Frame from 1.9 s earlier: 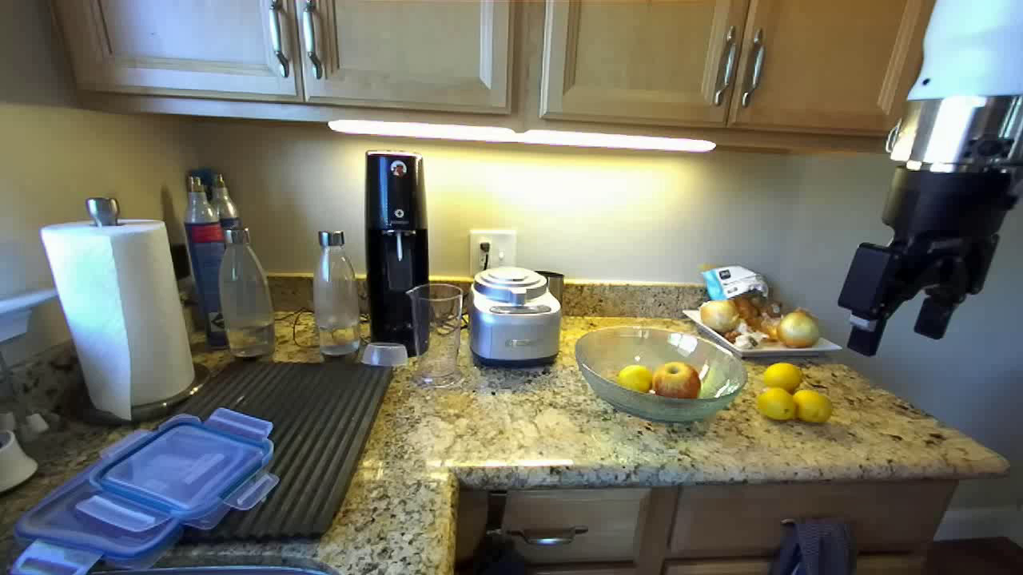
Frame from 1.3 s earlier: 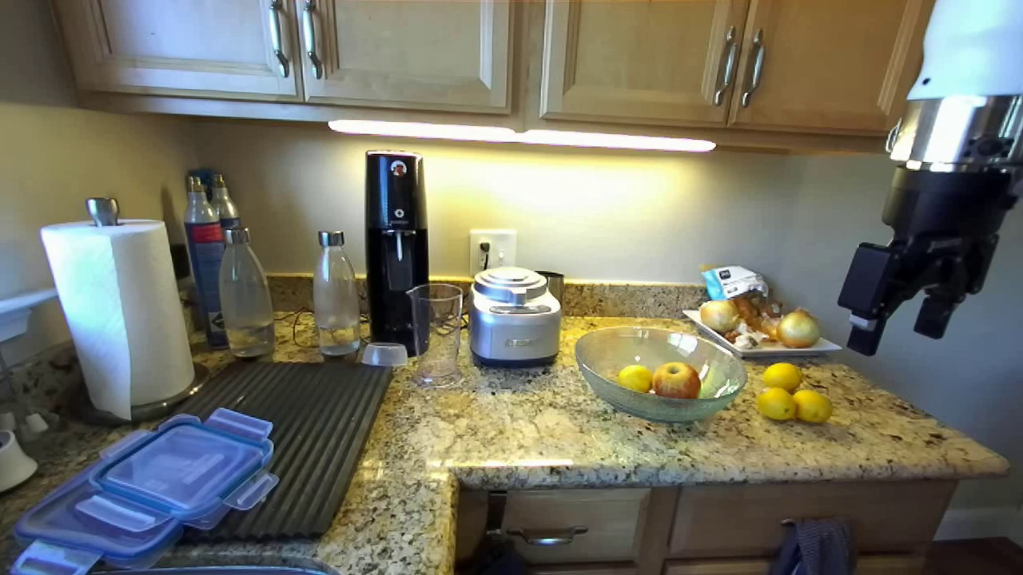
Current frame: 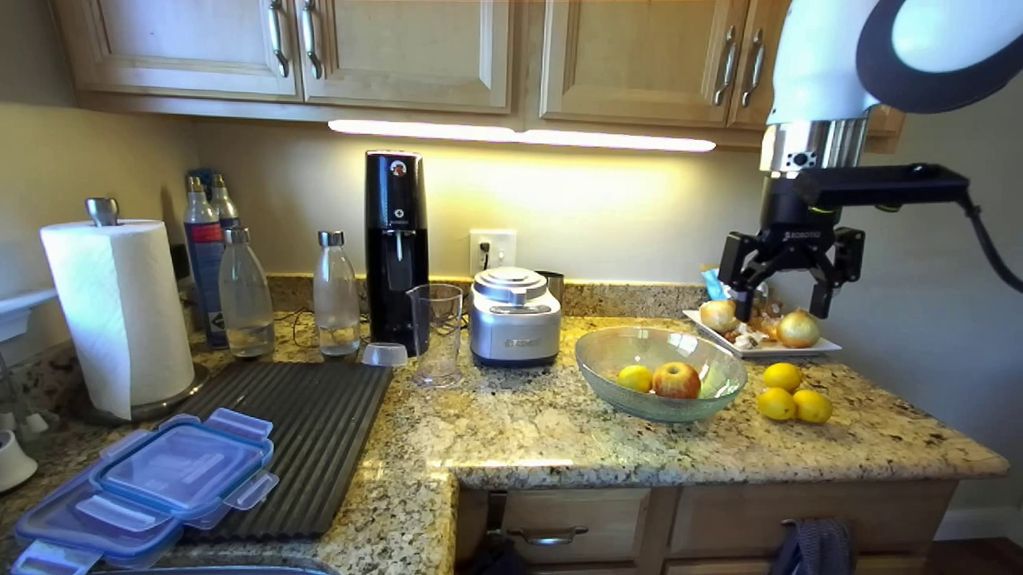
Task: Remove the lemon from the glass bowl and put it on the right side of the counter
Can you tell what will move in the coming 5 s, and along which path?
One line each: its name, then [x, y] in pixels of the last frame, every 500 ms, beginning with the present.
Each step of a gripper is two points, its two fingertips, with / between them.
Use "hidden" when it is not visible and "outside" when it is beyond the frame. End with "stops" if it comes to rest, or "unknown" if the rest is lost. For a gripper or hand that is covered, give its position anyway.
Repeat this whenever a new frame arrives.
gripper: [813, 314]/[744, 318] [762, 328]/[694, 323] [755, 328]/[687, 323] [717, 345]/[657, 331] [687, 349]/[639, 327] [684, 349]/[638, 327] [666, 364]/[632, 341] [651, 371]/[630, 346] [643, 386]/[630, 360] [642, 397]/[630, 371] [637, 389]/[630, 372]

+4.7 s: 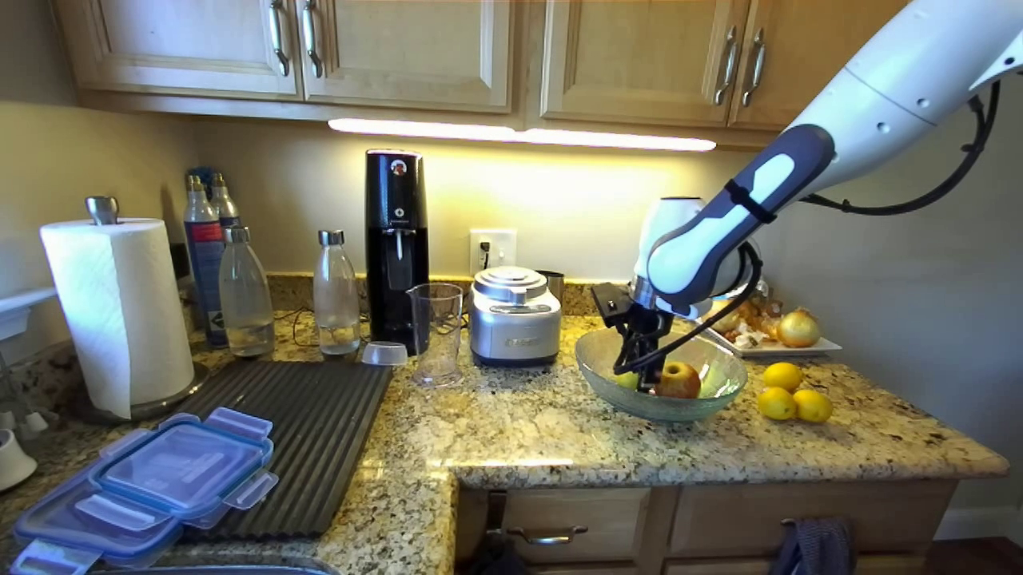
yellow lemon: [633, 379] [630, 361] [628, 344] [629, 326] [683, 305] [734, 316] [762, 338] [755, 367] [751, 379] [749, 367] [746, 355]
gripper: [642, 396]/[630, 371] [636, 388]/[629, 372] [624, 378]/[617, 362] [630, 332]/[622, 316] [687, 310]/[679, 294] [745, 315]/[741, 299] [765, 341]/[766, 325] [747, 379]/[750, 363] [746, 384]/[748, 368] [744, 374]/[747, 359] [742, 356]/[746, 341]

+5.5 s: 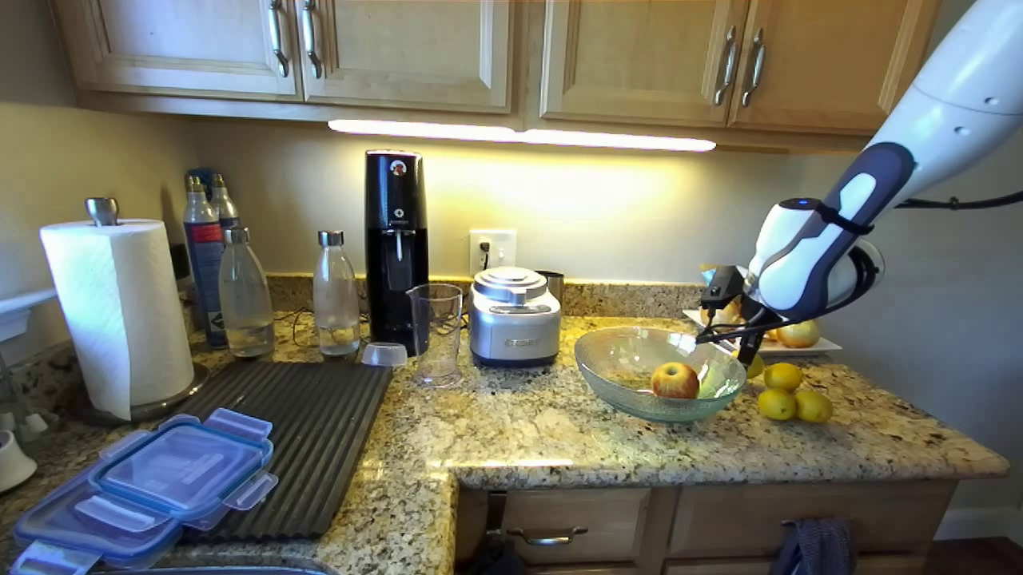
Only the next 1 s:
gripper: [741, 370]/[745, 355] [726, 350]/[730, 324] [712, 307]/[712, 279]

